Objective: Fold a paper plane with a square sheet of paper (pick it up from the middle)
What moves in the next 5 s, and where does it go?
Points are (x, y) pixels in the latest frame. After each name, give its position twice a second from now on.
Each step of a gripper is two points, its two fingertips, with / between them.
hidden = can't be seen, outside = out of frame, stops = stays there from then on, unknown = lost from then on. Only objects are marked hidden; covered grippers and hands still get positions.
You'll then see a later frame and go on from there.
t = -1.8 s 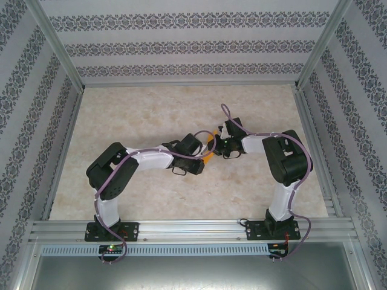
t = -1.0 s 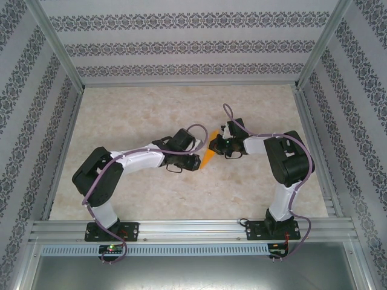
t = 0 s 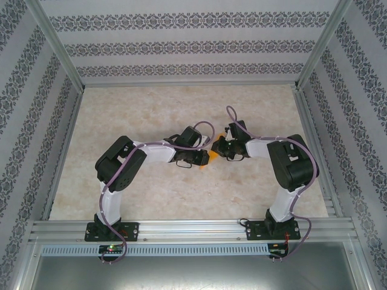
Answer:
orange folded paper: (214, 149) (215, 151) (215, 152) (215, 153) (216, 154) (215, 155) (214, 156) (213, 157) (213, 157) (208, 154) (207, 154)
robot's left gripper: (206, 161)/(207, 162) (203, 163)/(204, 164) (202, 163)/(203, 164) (200, 164)/(201, 165) (199, 166)/(200, 166) (198, 168)/(201, 170) (196, 165)/(203, 170) (202, 158)/(211, 165) (201, 160)/(205, 163) (197, 160)/(199, 161) (196, 160)/(198, 161)
robot's right gripper: (213, 149)/(214, 150) (213, 147)/(214, 148) (209, 150)/(209, 150) (216, 147)/(216, 147) (221, 142)/(221, 142) (230, 138)/(231, 139) (232, 136)/(237, 140) (232, 145)/(238, 150) (231, 145)/(238, 150) (221, 148)/(227, 154) (207, 156)/(214, 163)

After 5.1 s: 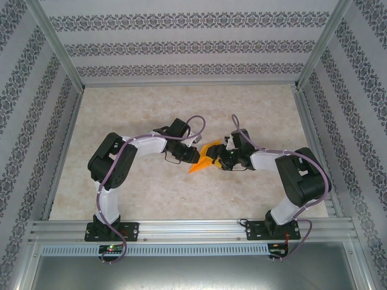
robot's right gripper: (206, 156)/(212, 162) (202, 157)/(209, 163) (200, 156)/(206, 163) (199, 157)/(205, 163) (201, 158)/(208, 165) (202, 159)/(209, 166) (199, 158)/(205, 165) (197, 156)/(202, 162) (201, 163)/(204, 166) (199, 160)/(201, 162) (203, 160)/(203, 160)

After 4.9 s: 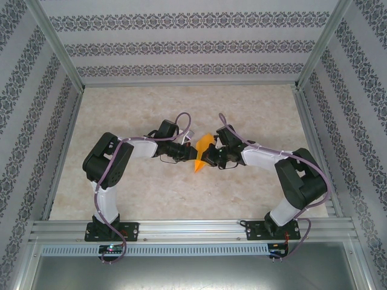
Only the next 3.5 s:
orange folded paper: (205, 151) (207, 156) (207, 159) (202, 160) (200, 159) stops
robot's left gripper: (199, 158)/(199, 158) (193, 156)/(198, 155) (182, 163)/(189, 162) (181, 164)/(188, 163) (178, 166)/(186, 166) (169, 150)/(181, 151) (129, 130)/(151, 132) (113, 136)/(134, 136)
robot's right gripper: (202, 160)/(202, 161) (214, 166)/(214, 166) (207, 170)/(210, 170) (203, 170)/(206, 170) (202, 170)/(205, 169) (200, 157)/(209, 157) (225, 139)/(242, 138) (254, 138)/(275, 139)

